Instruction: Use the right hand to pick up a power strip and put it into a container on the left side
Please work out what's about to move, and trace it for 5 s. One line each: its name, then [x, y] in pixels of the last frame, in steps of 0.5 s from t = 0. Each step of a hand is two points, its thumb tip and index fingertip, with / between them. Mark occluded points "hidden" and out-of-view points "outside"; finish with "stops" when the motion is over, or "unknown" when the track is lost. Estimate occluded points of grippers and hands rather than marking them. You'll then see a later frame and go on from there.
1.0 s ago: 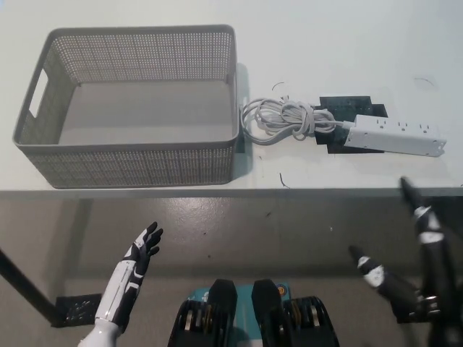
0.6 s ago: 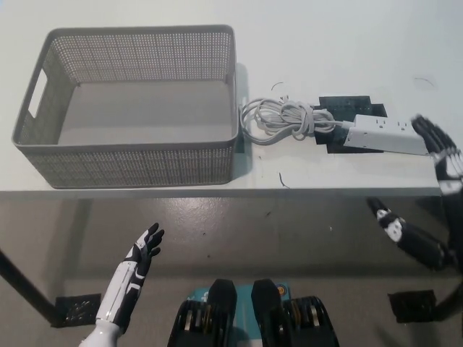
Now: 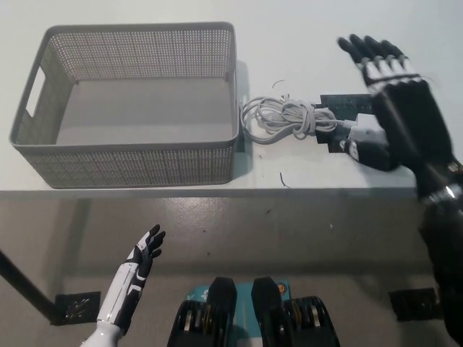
white power strip with coiled cord: [349, 129] [349, 129] [349, 129] [345, 129] [347, 147] [350, 145] [374, 65] [353, 19] [275, 6] [163, 11] [98, 38]
left robot hand: [150, 258]/[158, 225] [150, 260]/[158, 223] [150, 261]/[159, 222] [151, 263]/[159, 224] [151, 263]/[159, 225] [151, 264]/[160, 225] [151, 263]/[160, 224] [152, 256]/[161, 217] [153, 253]/[162, 214] stops
right robot hand: [341, 145]/[339, 40] [333, 130]/[318, 50] [342, 144]/[338, 85] [339, 145]/[332, 108] [339, 150]/[329, 108] [341, 148]/[326, 86] [366, 59]/[361, 11] outside outside outside outside

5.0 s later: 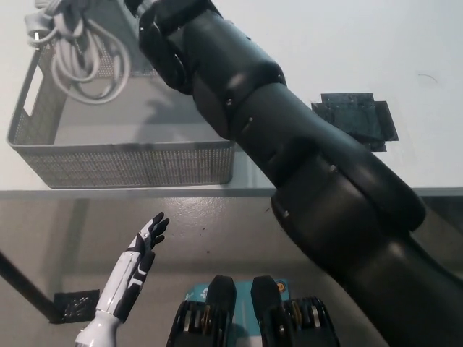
white power strip with coiled cord: [98, 38] [137, 65] [173, 108] [166, 119] [145, 108] stops
left robot hand: [153, 252]/[163, 213] [153, 252]/[162, 213] [153, 252]/[162, 213] [153, 252]/[163, 214] [154, 253]/[163, 214] [156, 254]/[165, 216] [156, 256]/[165, 218] [156, 257]/[165, 221] [156, 258]/[165, 224] [158, 259]/[166, 224] [161, 260]/[168, 224]
right robot hand: outside [119, 18]/[109, 0] [162, 81]/[139, 22] [152, 93]/[154, 45] [168, 43]/[178, 5] outside [260, 82]/[255, 10] [247, 187]/[250, 120] [246, 227]/[264, 150] [284, 214]/[322, 117] [313, 290]/[357, 198]

